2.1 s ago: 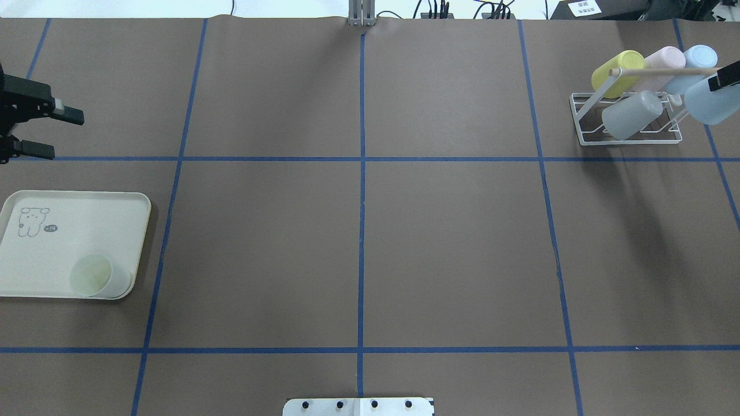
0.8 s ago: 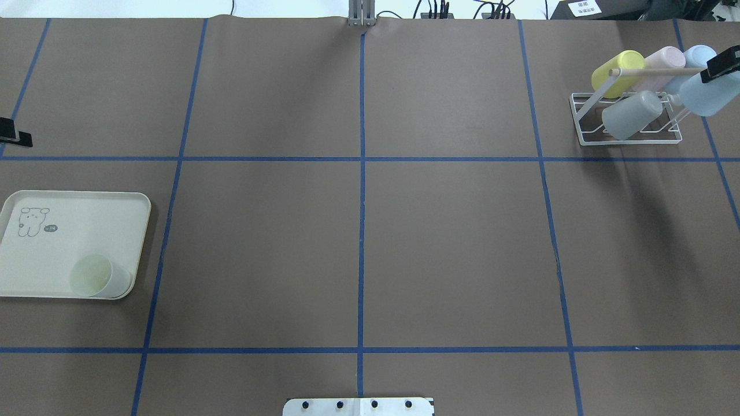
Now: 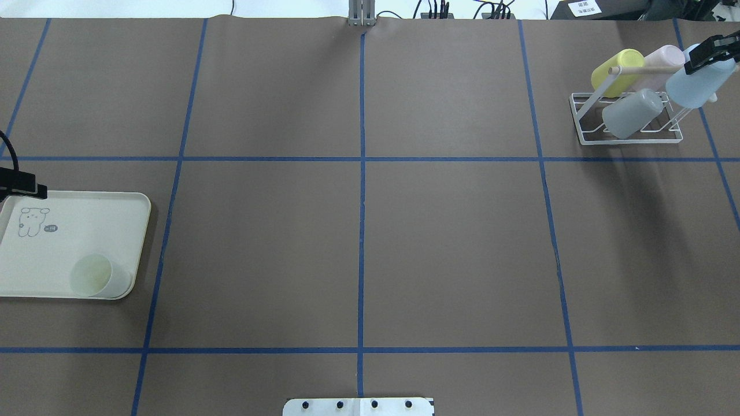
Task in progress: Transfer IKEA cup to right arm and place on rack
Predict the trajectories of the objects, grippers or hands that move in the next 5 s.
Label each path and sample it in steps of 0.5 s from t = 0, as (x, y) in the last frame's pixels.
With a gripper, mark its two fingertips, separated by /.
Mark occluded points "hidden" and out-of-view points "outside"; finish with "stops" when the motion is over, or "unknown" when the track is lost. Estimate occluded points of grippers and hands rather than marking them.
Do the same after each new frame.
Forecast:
light blue cup: (698, 81) (694, 85) (692, 92) (685, 100) (677, 108) stops
white cup: (99, 276) (99, 276) (99, 276) (99, 276) (99, 276) (99, 276) (99, 276) (99, 276) (93, 270) (114, 235) (136, 201)
robot's left gripper: outside/(45, 194) outside/(42, 201) outside/(38, 210) outside/(36, 227) outside/(47, 261) (23, 270)/(73, 267) (51, 277)/(98, 277) (67, 285)/(101, 285) (75, 275)/(78, 274) (75, 228)/(77, 227) (126, 200)/(129, 199)
robot's right gripper: (686, 67)/(719, 60) (681, 71)/(713, 65) (680, 77)/(712, 71) (674, 84)/(705, 78) (666, 83)/(703, 75) (681, 78)/(726, 72) (690, 87)/(736, 83) (672, 97)/(717, 96) (657, 106)/(701, 104) (613, 116)/(658, 116) (517, 139)/(558, 148)

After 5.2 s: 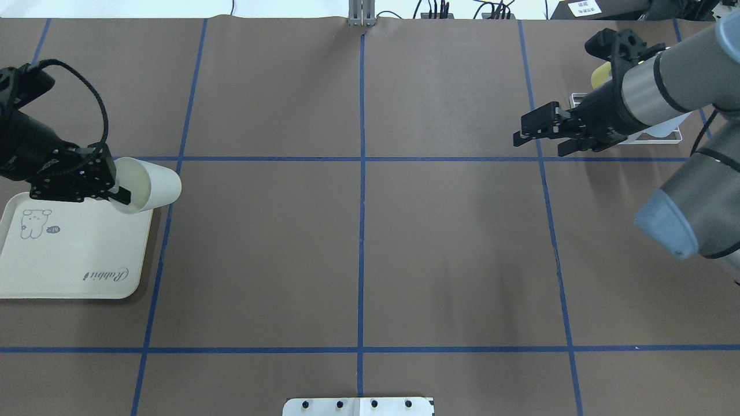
white cup: (146, 185) (196, 178) (221, 207) (229, 189) (233, 168) (254, 175) (261, 175) (258, 180) (253, 185) (256, 191) (257, 199)
robot's left gripper: (156, 195)/(158, 193) (189, 217)/(191, 216) (199, 233)/(201, 231) (211, 210)/(212, 209) (220, 190)/(221, 188) (245, 209)/(246, 206) (254, 210)/(254, 206) (250, 222)/(250, 218) (247, 227)/(245, 222) (253, 239)/(252, 234) (255, 242)/(253, 238)
robot's right gripper: (480, 145)/(517, 159) (408, 148)/(438, 173) (364, 186)/(386, 207) (347, 204)/(365, 224) (341, 200)/(358, 221) (329, 194)/(346, 216) (306, 193)/(324, 217) (285, 185)/(302, 214) (278, 175)/(292, 209) (273, 172)/(287, 207) (266, 170)/(279, 204)

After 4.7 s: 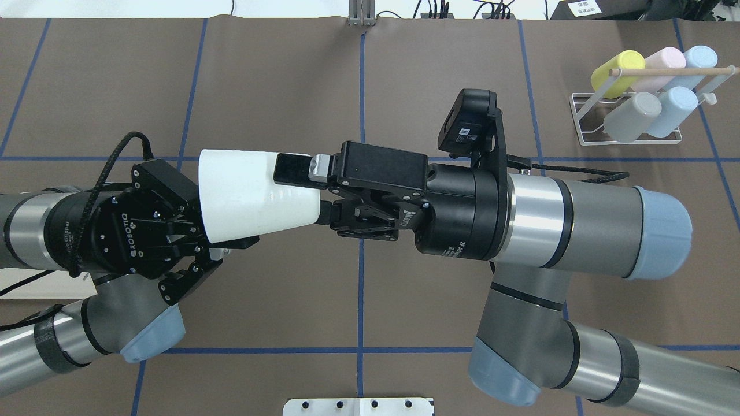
white cup: (258, 194) (257, 201) (255, 202) (261, 193) (378, 159) (499, 125) (587, 115) (666, 113) (729, 115) (739, 117) (739, 110)
robot's left gripper: (254, 240)/(253, 236) (255, 244)/(254, 239) (253, 269)/(242, 214) (224, 256)/(189, 174) (190, 197)/(169, 143) (137, 174)/(132, 146) (62, 137)/(77, 122) outside/(13, 95) outside outside outside
robot's right gripper: (271, 170)/(285, 206) (262, 171)/(274, 202) (260, 173)/(271, 200) (284, 152)/(292, 181) (405, 124)/(410, 144) (505, 108)/(516, 119) (591, 87)/(611, 93) (681, 78)/(709, 77) (728, 102)/outside outside (739, 95)/outside

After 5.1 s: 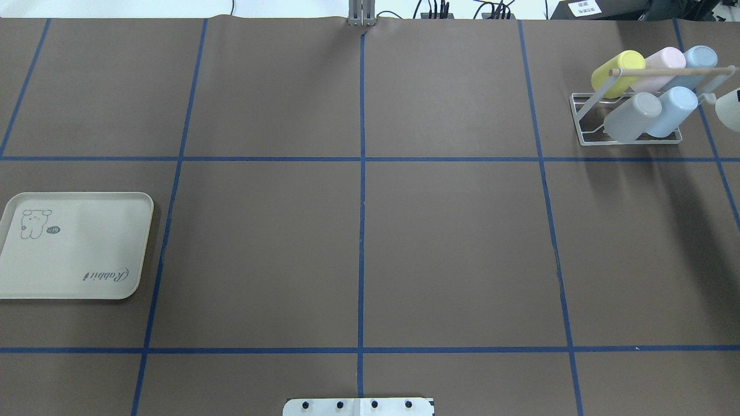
white cup: (739, 109) (735, 102) (732, 97) (731, 94) (731, 93) (731, 93) (729, 96) (726, 99) (717, 105) (705, 112) (703, 114)
robot's right gripper: (738, 93)/outside (731, 85)/outside (728, 82)/outside (728, 81)/outside (728, 79)/outside (729, 78)/outside (726, 80)/outside (721, 85)/outside (703, 93)/(733, 88) (693, 92)/(734, 84) (693, 85)/(732, 78)

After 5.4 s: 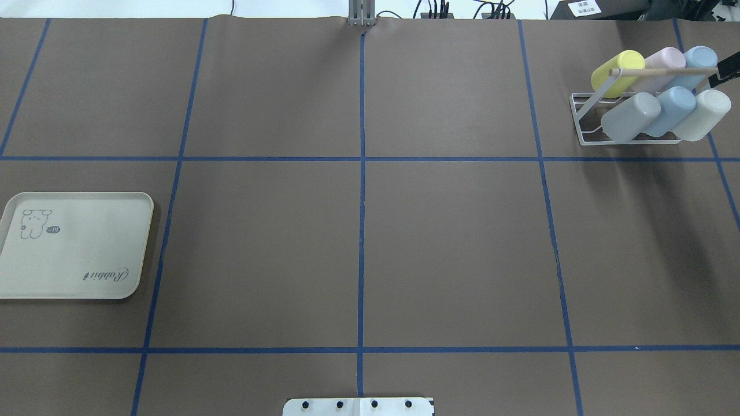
robot's right gripper: (710, 80)/outside outside outside outside outside outside outside outside outside stops

